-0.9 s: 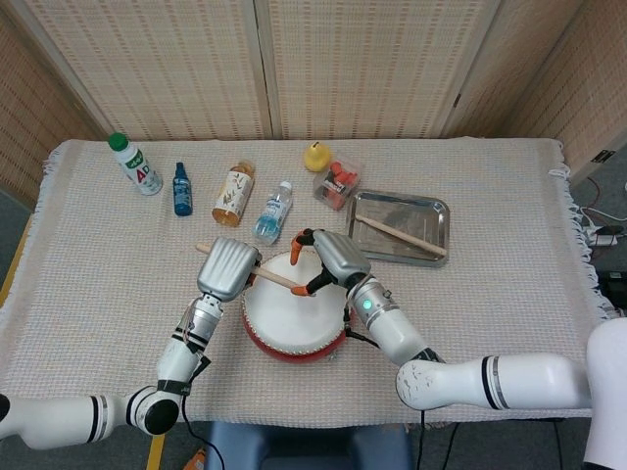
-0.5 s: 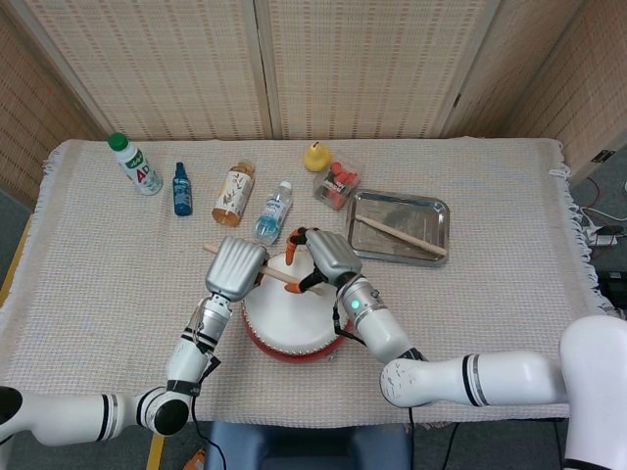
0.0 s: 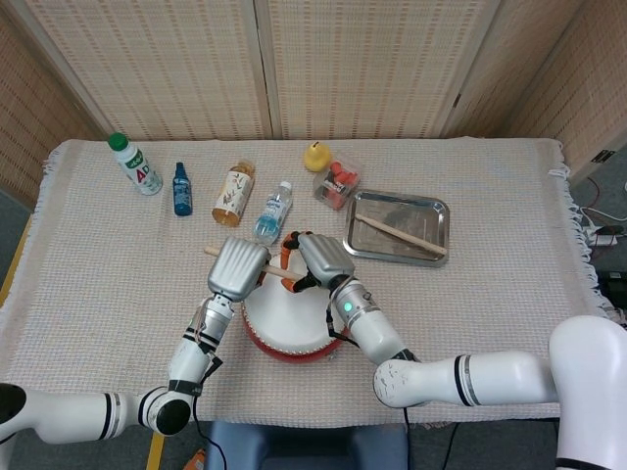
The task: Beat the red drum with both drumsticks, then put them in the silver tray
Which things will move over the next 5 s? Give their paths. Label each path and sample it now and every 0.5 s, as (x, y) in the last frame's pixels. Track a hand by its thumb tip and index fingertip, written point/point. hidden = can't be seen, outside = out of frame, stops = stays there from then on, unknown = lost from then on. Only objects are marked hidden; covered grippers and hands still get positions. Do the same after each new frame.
wooden drumstick: (265, 268) (266, 268) (266, 267) (267, 267) (275, 268) (279, 268) (280, 266) (290, 262) (308, 258) (351, 252) (393, 243)
left robot hand: (259, 275)/(260, 267) (260, 275)/(261, 267) (261, 275)/(262, 267) (262, 273)/(267, 261) (265, 270)/(273, 246) (265, 268)/(274, 230) (260, 267)/(271, 217) (246, 265)/(256, 213) (229, 258)/(236, 206) (211, 255)/(214, 201) (197, 255)/(197, 201)
right robot hand: (282, 281)/(284, 268) (284, 280)/(285, 268) (284, 279)/(286, 268) (283, 276)/(287, 267) (285, 273)/(290, 264) (288, 270)/(293, 262) (292, 269)/(296, 261) (303, 267)/(307, 259) (328, 264)/(332, 256) (371, 261)/(375, 253) (408, 252)/(413, 243)

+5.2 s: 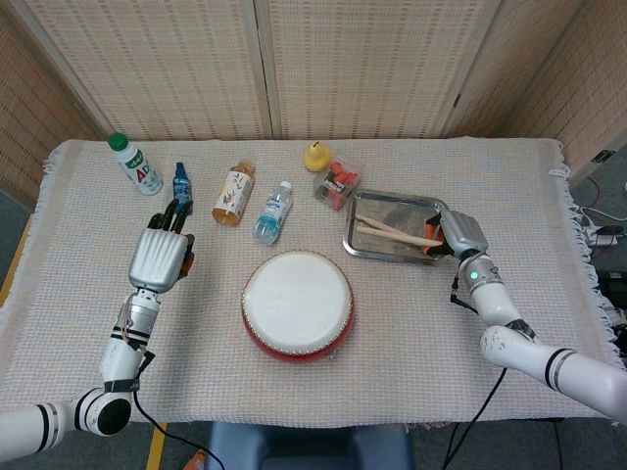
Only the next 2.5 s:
wooden drumstick: (410, 240) (419, 233) (409, 234) (399, 241) (400, 251) (400, 251)
left robot hand: (191, 255)/(191, 202) (186, 255)/(183, 202) (181, 254)/(177, 201) (180, 253)/(176, 200) (173, 250)/(167, 196) (125, 265)/(111, 216)
right robot hand: (423, 249)/(428, 239) (432, 242)/(436, 231) (422, 242)/(427, 232) (416, 248)/(418, 206) (420, 233)/(420, 199) (492, 257)/(494, 196)

